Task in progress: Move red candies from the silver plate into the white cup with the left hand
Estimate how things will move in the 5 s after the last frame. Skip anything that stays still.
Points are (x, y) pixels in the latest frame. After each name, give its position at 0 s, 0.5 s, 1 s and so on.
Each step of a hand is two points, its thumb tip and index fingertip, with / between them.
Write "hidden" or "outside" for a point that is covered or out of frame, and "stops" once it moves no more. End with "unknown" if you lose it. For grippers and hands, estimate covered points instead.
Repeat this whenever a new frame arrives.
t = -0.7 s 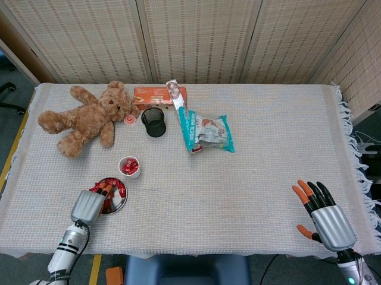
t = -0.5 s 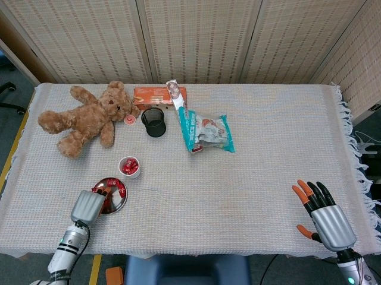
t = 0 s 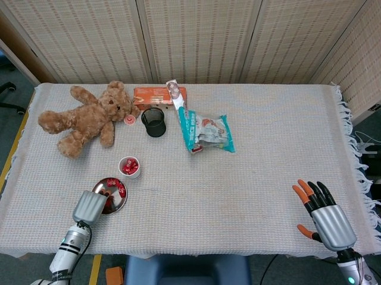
red candy: (109, 198) (107, 196) (107, 192) (114, 183) hidden (134, 164) stops
red candy: hidden hidden hidden hidden (92, 197) hidden (93, 203) (92, 208) (91, 214) (92, 215) hidden
left robot hand: (108, 202)/(108, 193) (107, 201)/(108, 191) (108, 198)/(109, 188) (118, 184)/(120, 173) (132, 171)/(135, 160) (133, 171)/(137, 156) (108, 194)/(113, 172) (90, 213)/(96, 188) (90, 222)/(97, 197) (94, 219)/(100, 196) (89, 218)/(95, 194)

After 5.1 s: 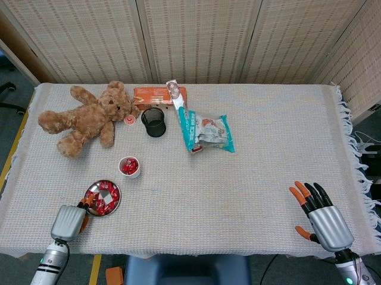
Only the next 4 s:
red candy: hidden (83, 217) (83, 217) (84, 216) (84, 216) (85, 208) (111, 181) (132, 167) (136, 166)
left robot hand: (88, 218)/(93, 194) (83, 217)/(88, 195) (81, 218)/(86, 196) (85, 218)/(89, 199) (85, 218)/(87, 205) (86, 213)/(87, 200) (112, 185)/(113, 173) (133, 170)/(136, 156) (133, 172)/(140, 151)

